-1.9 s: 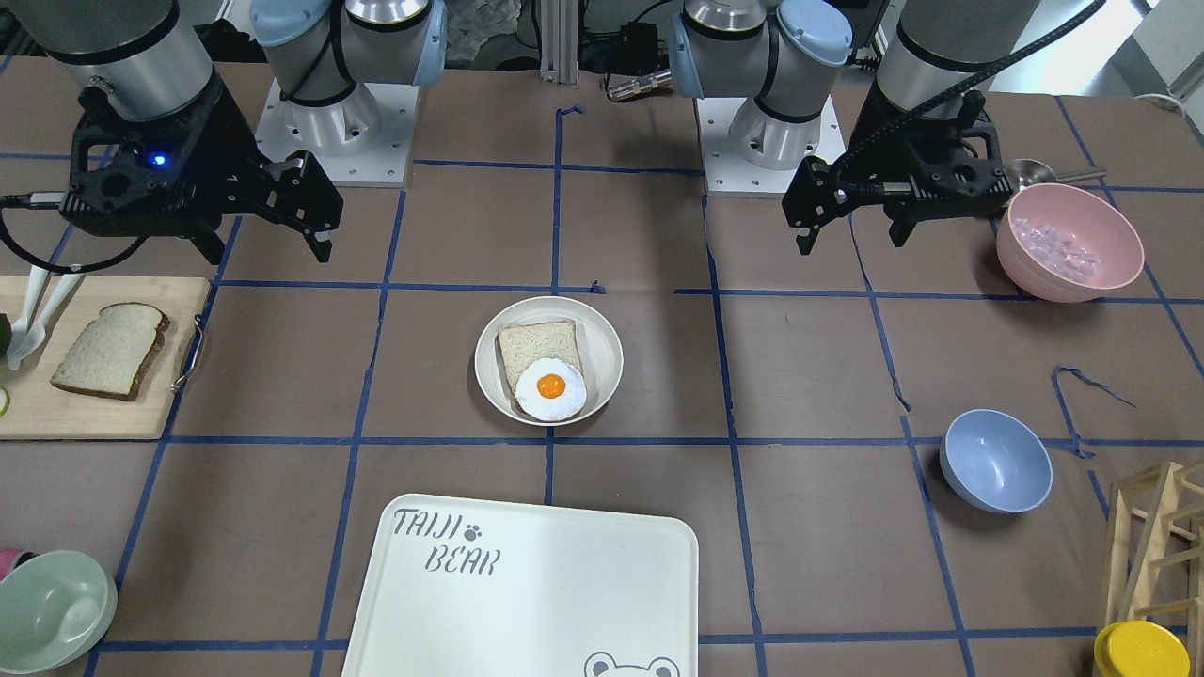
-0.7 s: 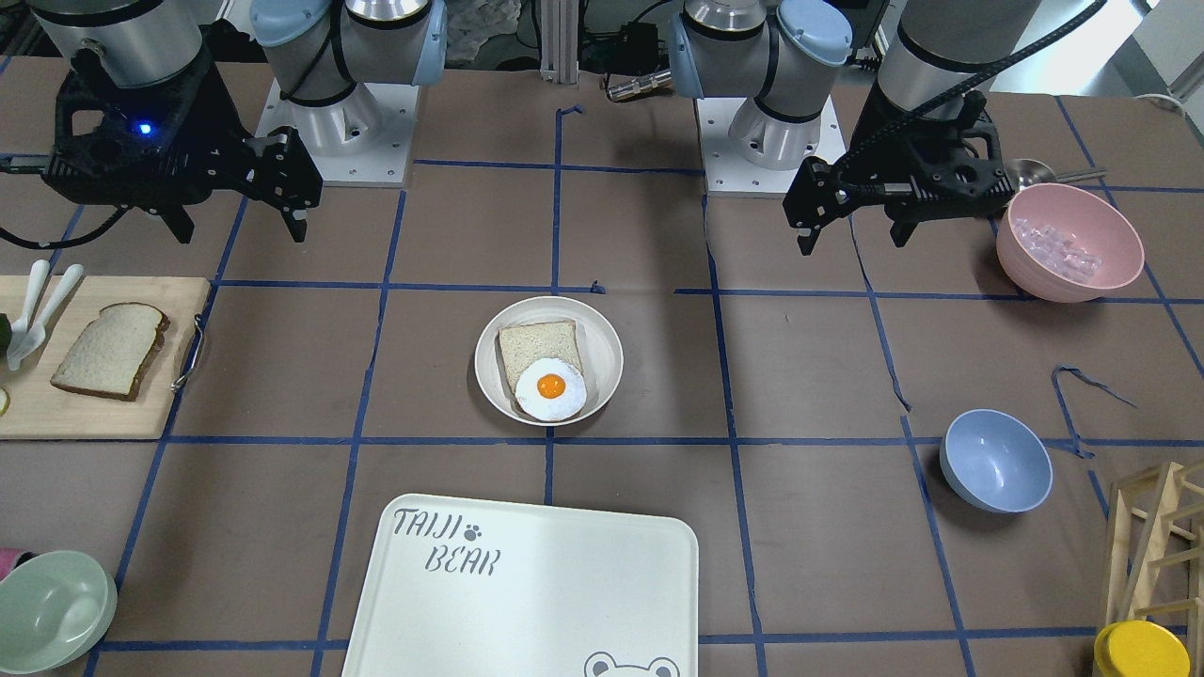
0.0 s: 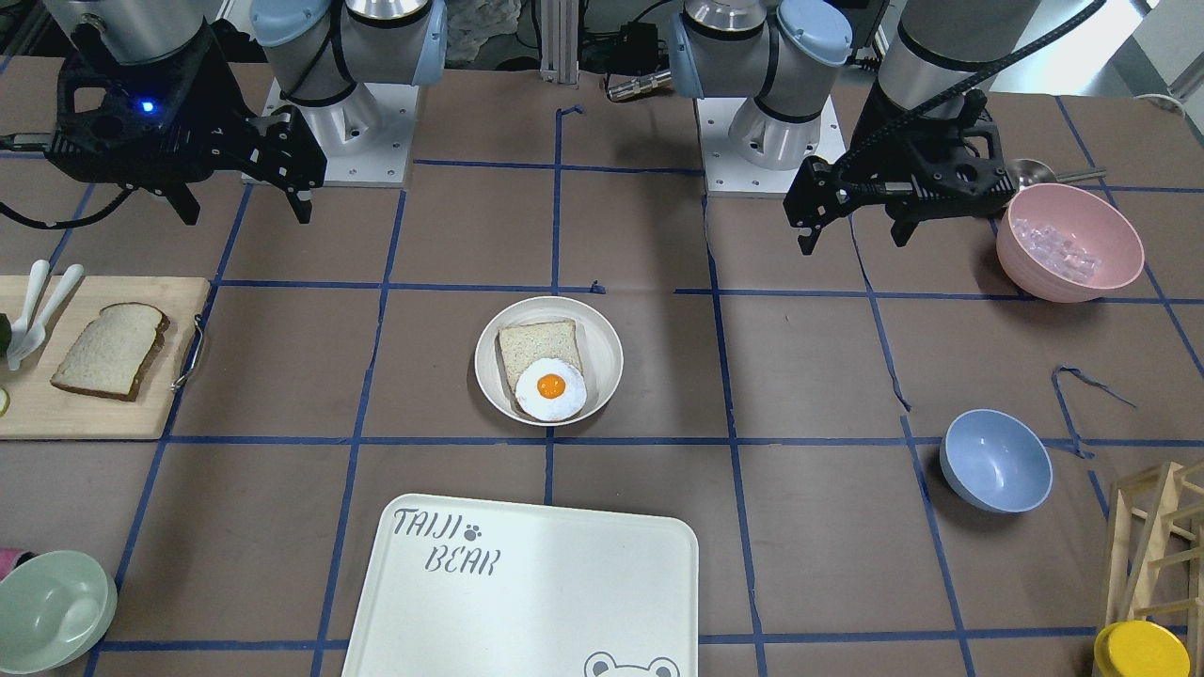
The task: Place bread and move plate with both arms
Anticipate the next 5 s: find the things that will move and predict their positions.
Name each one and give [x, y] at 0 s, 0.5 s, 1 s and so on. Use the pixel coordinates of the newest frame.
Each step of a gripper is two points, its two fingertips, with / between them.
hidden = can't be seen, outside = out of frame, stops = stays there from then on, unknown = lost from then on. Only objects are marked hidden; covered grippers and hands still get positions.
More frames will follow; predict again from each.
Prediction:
bread slice with dark crust: [109, 350] [109, 350] [109, 350] [109, 350] [109, 350] [109, 350] [109, 350] [109, 350] [107, 353] [100, 365] [92, 377]
robot's right gripper: [303, 216]/[200, 217] [306, 222]/[205, 223] [273, 252]/[177, 249] [205, 325]/[124, 318] [155, 340]/[101, 333] [147, 342]/[114, 335] [156, 345]/[124, 336] [162, 343]/[137, 337] [155, 338]/[150, 337] [138, 337]/[135, 336] [114, 336]/[111, 335]

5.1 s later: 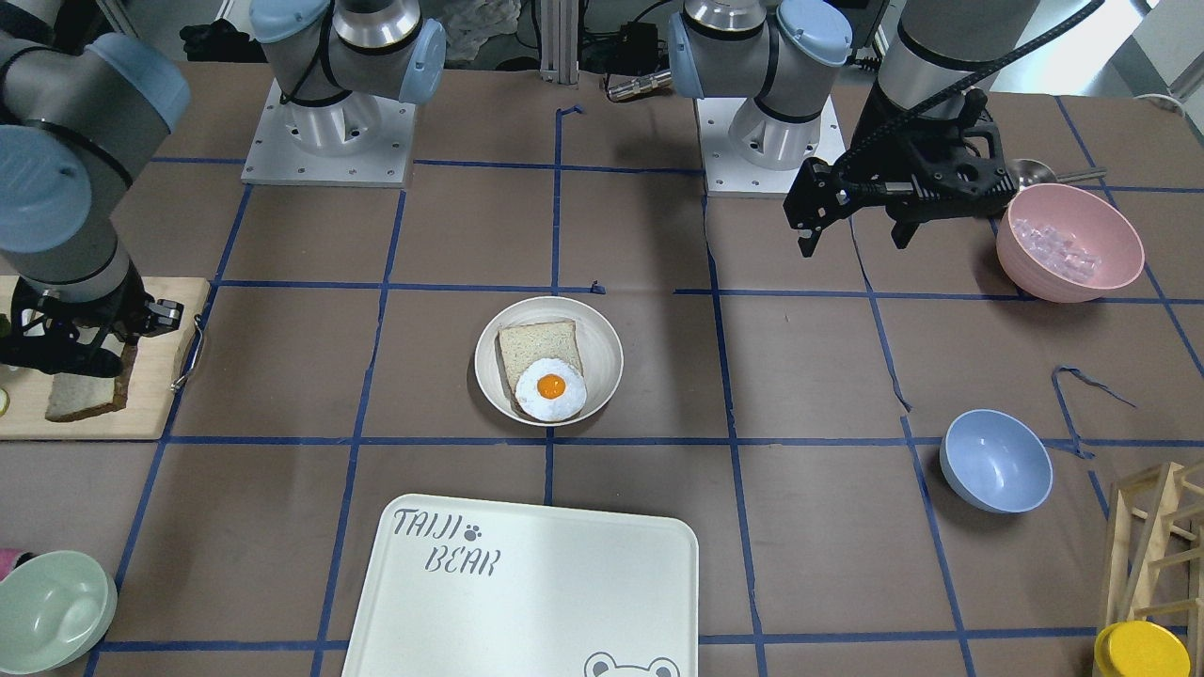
bread slice with dark crust: [90, 380] [301, 397] [450, 397] [517, 383] [538, 369] [545, 365] stops
robot's left gripper: [891, 243]/[806, 252] [892, 243]/[807, 251] [892, 243]/[807, 251] [891, 243]/[806, 251] [891, 243]/[805, 251] [891, 243]/[806, 251] [884, 260]/[801, 269] [882, 270]/[801, 279] [816, 310]/[740, 313] [726, 348]/[663, 343] [673, 351]/[629, 347]
robot's right gripper: [136, 336]/[132, 336] [331, 351]/[327, 350] [495, 349]/[491, 349] [557, 341]/[554, 341] [566, 331]/[564, 331] [594, 341]/[566, 339] [516, 332]/[436, 335] [370, 287]/[270, 297] [335, 281]/[228, 288] [315, 263]/[202, 268] [312, 267]/[198, 273]

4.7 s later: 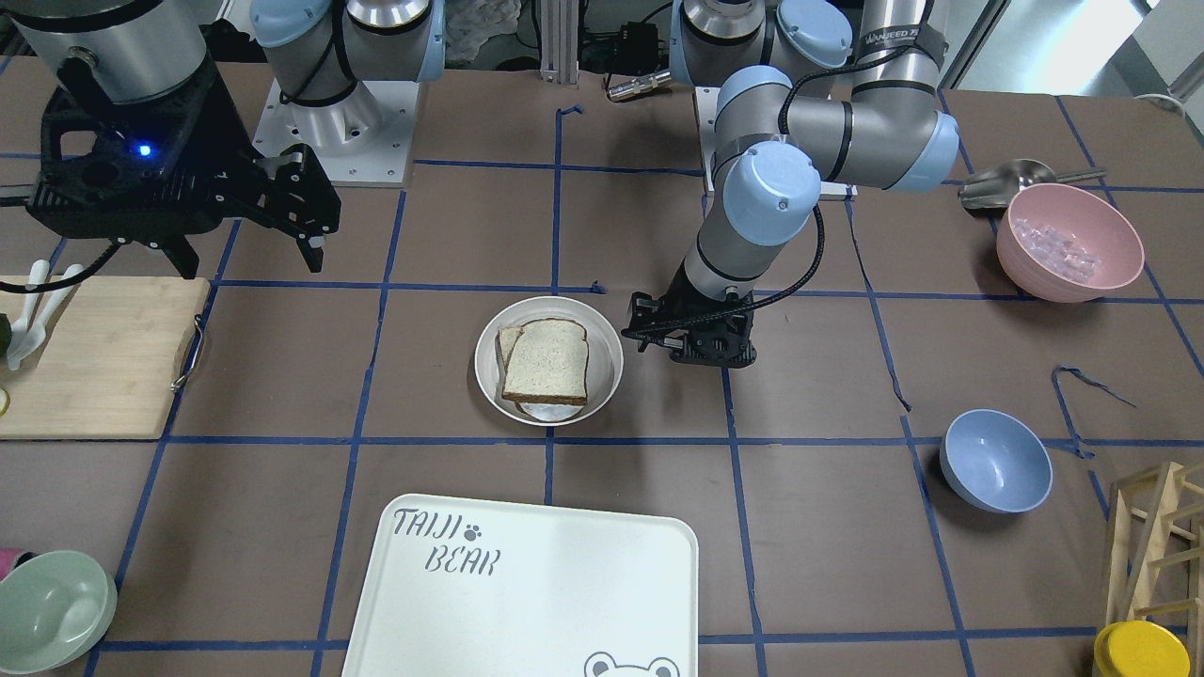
bread slice with dark crust: [546, 361] [546, 361] [546, 361] [549, 365] [556, 396] [563, 426] [552, 494] [537, 568] [530, 600] stops
round white plate: [547, 359] [547, 359] [548, 359] [550, 363] [559, 393] [567, 423] [559, 489] [548, 561] [543, 593] stops
pale bread slice: [540, 357] [540, 357] [541, 357] [543, 362] [549, 392] [556, 423] [548, 489] [537, 561] [532, 593] stops
fried egg: [549, 387] [549, 387] [550, 387] [553, 392] [564, 426] [576, 460] [566, 530] [553, 606] [547, 639] stops
robot's left gripper: [696, 350]/[642, 345] [663, 353]/[621, 350] [645, 362]/[606, 359] [622, 366]/[615, 365] [622, 379]/[619, 379] [646, 405]/[643, 405] [656, 500]/[653, 500] [637, 582]/[634, 581] [631, 596]/[615, 594] [705, 579]/[635, 573] [804, 503]/[718, 500]

